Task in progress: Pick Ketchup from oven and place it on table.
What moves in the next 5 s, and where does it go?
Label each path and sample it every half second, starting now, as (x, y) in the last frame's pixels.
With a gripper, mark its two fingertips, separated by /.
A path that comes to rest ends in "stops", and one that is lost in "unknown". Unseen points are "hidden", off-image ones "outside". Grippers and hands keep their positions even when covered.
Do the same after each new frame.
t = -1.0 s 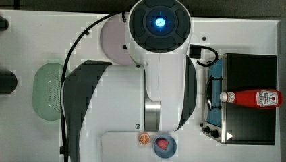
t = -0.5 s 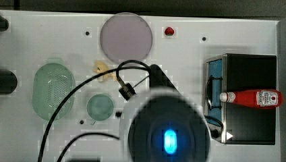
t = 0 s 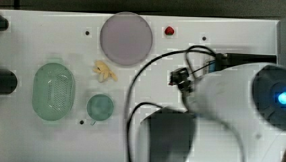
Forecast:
red ketchup bottle: hidden (253, 98) (253, 98) (253, 98) (253, 98) (252, 100) (222, 73) hidden hidden hidden hidden
gripper: (186, 113)/(171, 83) (238, 121)/(236, 93) (260, 116)/(261, 91) (268, 110)/(269, 86) (264, 109)/(267, 86) (260, 107)/(261, 90) (235, 76)/(231, 55) (164, 72)/(153, 58) (161, 90)/(151, 79) (153, 95)/(144, 84) (156, 87)/(144, 72)

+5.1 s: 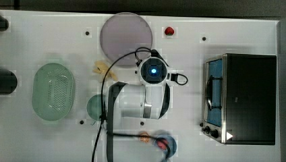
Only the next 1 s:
gripper: (155, 82)/(142, 66) (160, 52)/(139, 27) (169, 89)/(151, 63)

